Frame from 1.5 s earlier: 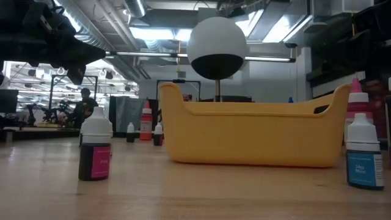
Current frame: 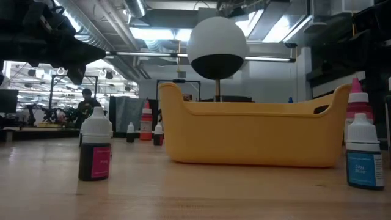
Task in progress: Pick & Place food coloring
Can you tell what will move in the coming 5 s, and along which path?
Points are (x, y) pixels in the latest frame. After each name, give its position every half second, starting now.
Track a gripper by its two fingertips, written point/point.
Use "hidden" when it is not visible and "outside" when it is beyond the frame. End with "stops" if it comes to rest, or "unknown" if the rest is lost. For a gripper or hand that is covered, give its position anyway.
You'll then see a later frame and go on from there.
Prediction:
robot's right gripper: (317, 49)/(315, 50) (317, 49)/(315, 50) (317, 49)/(315, 50) (317, 49)/(315, 50) (317, 49)/(315, 50) (315, 50)/(314, 50) (316, 49)/(315, 49) (317, 16)/(315, 17) (276, 18)/(275, 23) (237, 75)/(239, 75) (236, 113)/(238, 109)

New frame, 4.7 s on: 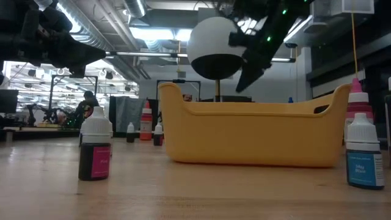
robot's right gripper: (237, 92)/(239, 90) (232, 120)/(234, 116) (229, 125)/(233, 123) (230, 127)/(234, 125) (229, 132)/(232, 130) (229, 132)/(231, 131) (229, 131)/(230, 131) (229, 131)/(230, 131) (226, 116)/(227, 116) (246, 60)/(246, 61) (257, 37)/(257, 39)

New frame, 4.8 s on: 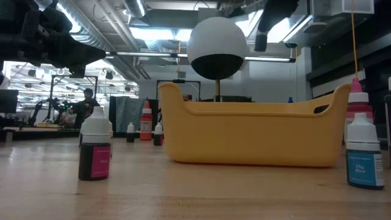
dark food coloring bottle: (261, 38) (254, 76) (263, 108) hidden hidden hidden hidden hidden hidden hidden hidden
robot's right gripper: (260, 29)/(260, 31) (251, 67)/(250, 68) (257, 101)/(256, 101) (259, 123)/(257, 123) (254, 130)/(252, 130) (254, 129)/(253, 128) (256, 130)/(252, 128) (245, 98)/(242, 97) (215, 41)/(213, 44) (239, 25)/(236, 29) (302, 14)/(285, 23)

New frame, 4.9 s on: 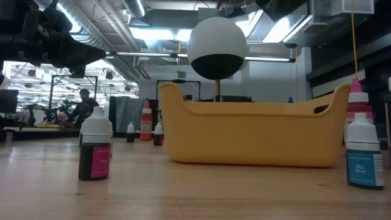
sky blue food coloring bottle: (364, 153) (364, 153) (364, 153) (364, 153) (364, 153) (364, 153) (365, 153) (366, 153) (367, 153) (331, 45) (235, 45)
robot's right gripper: (290, 8)/(276, 18) (346, 39)/(315, 50) outside/(318, 54) outside/(332, 95) (382, 100)/(324, 102) (383, 127)/(326, 123) (378, 140)/(322, 133) (389, 141)/(329, 135) (363, 138)/(345, 136) (332, 34)/(314, 41) (214, 26)/(212, 30)

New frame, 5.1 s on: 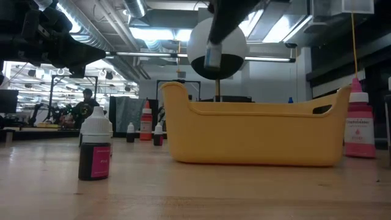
sky blue food coloring bottle: (214, 51) (225, 89) (233, 116) hidden hidden hidden hidden hidden hidden hidden hidden
robot's right gripper: (213, 40)/(211, 43) (233, 94)/(231, 94) (236, 127)/(233, 126) (234, 130)/(232, 129) (238, 132)/(236, 130) (238, 132)/(236, 130) (242, 135)/(237, 132) (235, 120)/(230, 118) (211, 42)/(202, 44) (163, 4)/(155, 11) (131, 51)/(124, 51)

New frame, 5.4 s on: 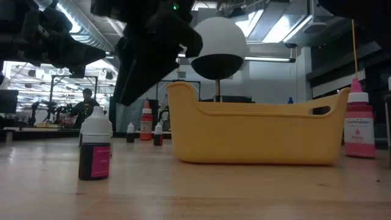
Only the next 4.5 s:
blue-label food coloring bottle: (104, 137) (104, 137) (104, 137) (104, 137) (104, 137) (103, 133) (102, 97) (171, 51) (216, 44) (215, 39)
robot's right gripper: (123, 98)/(117, 95) (108, 98)/(102, 96) (99, 120)/(94, 116) (107, 128)/(104, 125) (106, 127)/(103, 125) (103, 126)/(102, 125) (99, 79)/(98, 79) (183, 41)/(180, 43) (228, 34)/(224, 35) (212, 54)/(209, 55)

